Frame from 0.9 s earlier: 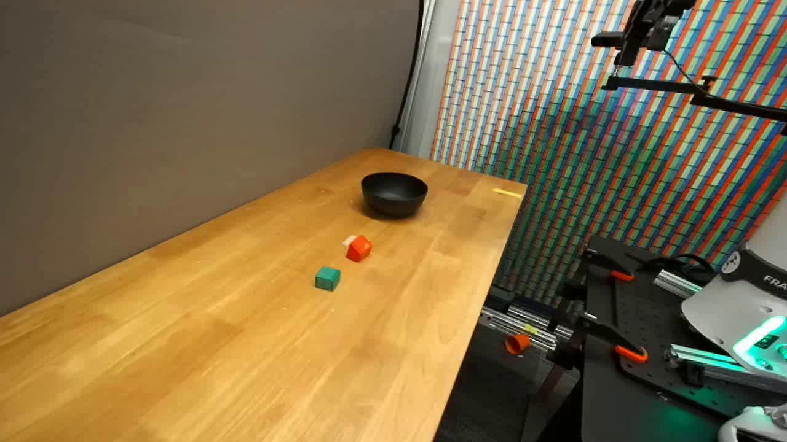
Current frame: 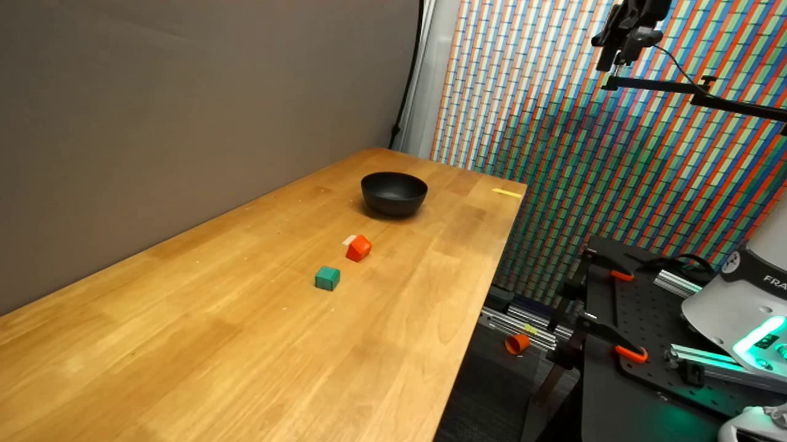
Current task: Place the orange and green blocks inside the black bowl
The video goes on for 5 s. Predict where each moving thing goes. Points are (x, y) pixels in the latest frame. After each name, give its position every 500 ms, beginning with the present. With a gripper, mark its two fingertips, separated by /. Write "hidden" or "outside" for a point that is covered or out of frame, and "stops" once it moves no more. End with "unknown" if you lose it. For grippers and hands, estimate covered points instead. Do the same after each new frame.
orange block: (359, 248) (359, 248) (359, 248) (359, 248) (359, 248) (360, 247) (365, 233) (389, 172) (401, 146) (394, 175) (390, 195)
gripper: (600, 72)/(624, 63) (510, 129)/(527, 130) (442, 185)/(448, 195) (398, 217)/(391, 233) (382, 233)/(368, 253) (366, 240)/(351, 262) (369, 233)/(361, 245) (390, 150)/(382, 161) (410, 144)/(401, 153) (407, 164)/(393, 179) (380, 193)/(366, 210)

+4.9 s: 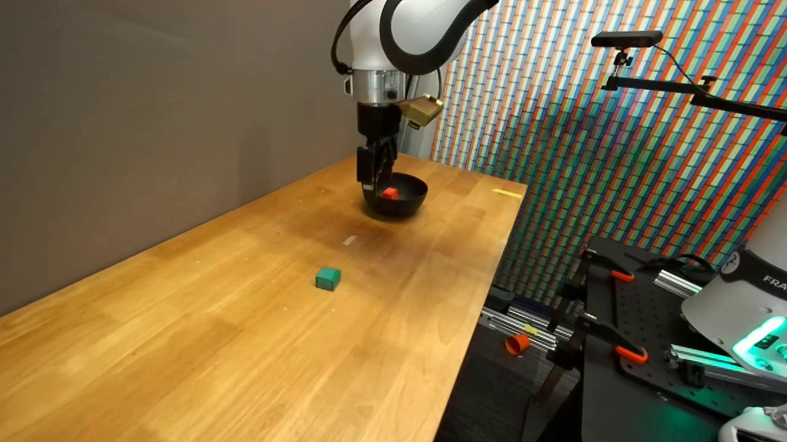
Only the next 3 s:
green block: (327, 279) (327, 279) (327, 279) (327, 279) (327, 275) (335, 232) (347, 185)
gripper: (386, 182)/(372, 199) (373, 227)/(361, 248) (364, 271)/(357, 299) (346, 269)/(341, 300) (331, 273)/(328, 295) (334, 229)/(332, 241) (364, 166)/(359, 176)

